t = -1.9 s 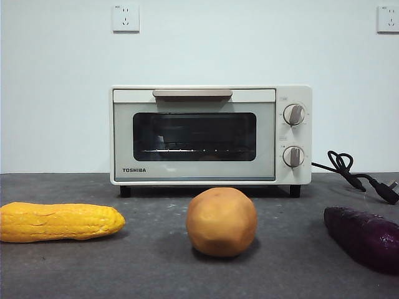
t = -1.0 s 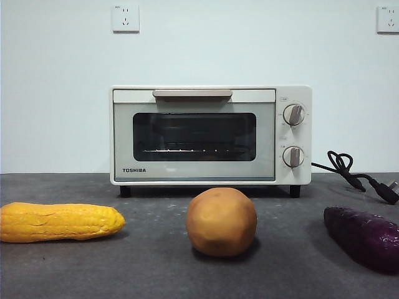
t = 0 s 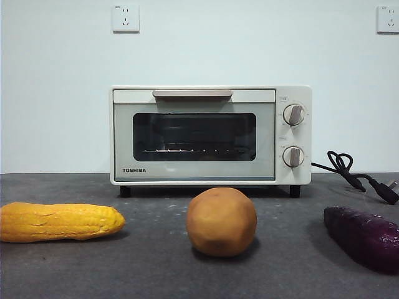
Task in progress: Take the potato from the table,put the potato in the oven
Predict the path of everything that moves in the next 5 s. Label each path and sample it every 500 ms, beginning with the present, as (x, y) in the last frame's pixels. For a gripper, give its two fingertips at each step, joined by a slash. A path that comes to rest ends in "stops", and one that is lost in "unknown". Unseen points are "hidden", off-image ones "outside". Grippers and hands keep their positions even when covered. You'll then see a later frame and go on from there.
oven door with glass window: (195, 135) (195, 135) (195, 135) (195, 135) (195, 135) (194, 139) (193, 164) (193, 186) stops
left gripper: outside outside (117, 24)/(120, 21) (145, 54)/(148, 51) (170, 85)/(174, 82) (188, 104)/(192, 102) (183, 114)/(187, 112) (142, 54)/(146, 51) outside outside outside
right gripper: outside outside outside outside outside outside outside outside (217, 113)/(299, 150) (180, 194)/(270, 213) (179, 211)/(254, 219)

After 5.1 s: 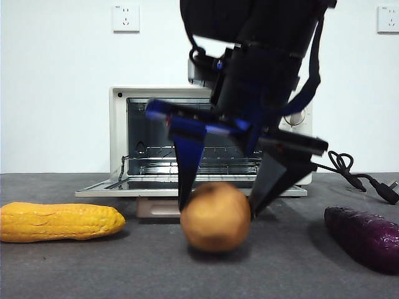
round orange-brown potato: (216, 217) (226, 93) (229, 124) (231, 136) (227, 138) stops
left gripper: outside outside outside outside outside outside (82, 100)/(85, 97) (86, 157)/(89, 153) (90, 189)/(93, 185) (98, 197)/(101, 193) (103, 201)/(107, 198)
right gripper: (181, 211)/(252, 217) (203, 84)/(251, 102) (211, 116)/(250, 134) (215, 122)/(253, 143) (214, 112)/(257, 139) (231, 59)/(287, 90) outside outside outside outside outside

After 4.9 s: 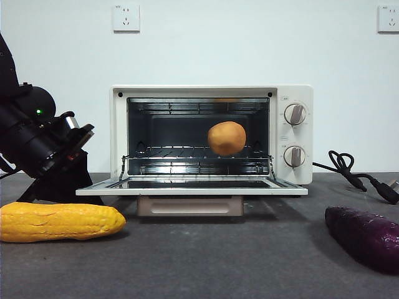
oven door with glass window: (193, 186) (194, 159) (194, 137) stops
left gripper: (102, 207)/(105, 204) (111, 180)/(114, 176) (124, 151)/(126, 147) (127, 118)/(129, 114) (82, 11)/(86, 7) outside outside outside outside outside outside

